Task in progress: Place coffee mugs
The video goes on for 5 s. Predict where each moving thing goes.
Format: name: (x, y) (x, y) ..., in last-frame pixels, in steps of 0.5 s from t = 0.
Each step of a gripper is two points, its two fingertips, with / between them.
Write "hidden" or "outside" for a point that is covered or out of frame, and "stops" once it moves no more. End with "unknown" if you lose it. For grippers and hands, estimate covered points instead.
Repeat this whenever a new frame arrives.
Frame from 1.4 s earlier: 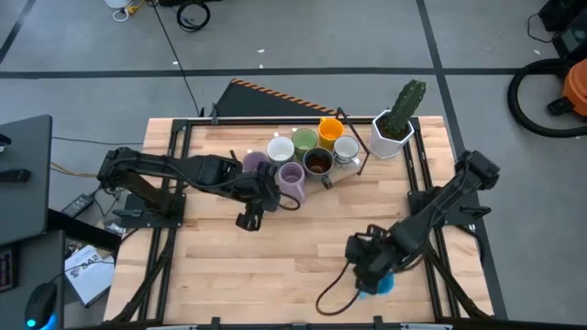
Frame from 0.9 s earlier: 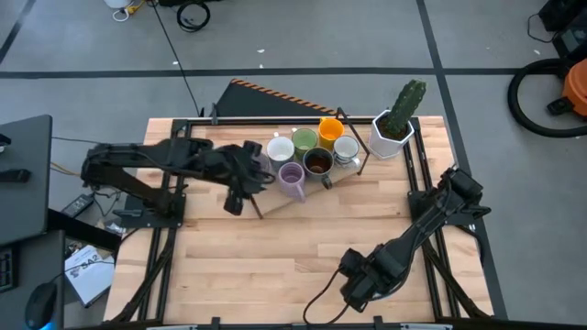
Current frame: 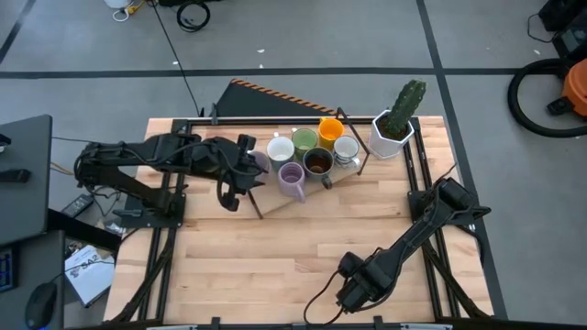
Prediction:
blue mug: hidden hidden hidden (283, 219) (278, 210) (275, 207) (271, 213) (270, 206) (274, 200) hidden hidden
robot's left gripper: (267, 173)/(265, 183) (259, 164)/(258, 176) (254, 160)/(254, 172) (239, 146)/(241, 158) (240, 145)/(241, 157) (237, 152)/(238, 163) (238, 147)/(239, 158) (234, 139)/(236, 150) (233, 142)/(235, 153) (229, 145)/(232, 156) (229, 145)/(232, 156)
robot's right gripper: (364, 286)/(369, 279) (350, 271)/(350, 270) (315, 234)/(315, 233) (295, 230)/(295, 229) (288, 216)/(288, 215) (287, 218)/(287, 218) (285, 222)/(285, 221) (280, 220)/(280, 219) (281, 209)/(281, 209) (277, 209)/(277, 209) (274, 204)/(274, 203)

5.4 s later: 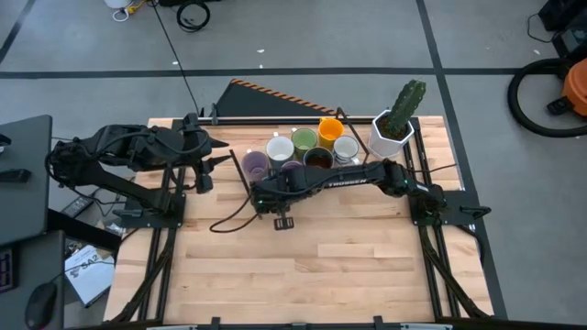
robot's left gripper: (229, 145)/(232, 156) (225, 153)/(227, 163) (225, 159)/(226, 169) (222, 183)/(222, 193) (227, 191)/(228, 200) (228, 189)/(229, 198) (226, 187)/(228, 196) (224, 193)/(224, 202) stops
robot's right gripper: (273, 202)/(273, 200) (268, 199)/(268, 195) (268, 200)/(268, 196) (289, 205)/(289, 201) (313, 204)/(314, 200) (339, 195)/(339, 192) (356, 176)/(357, 173) (364, 173)/(364, 171) stops

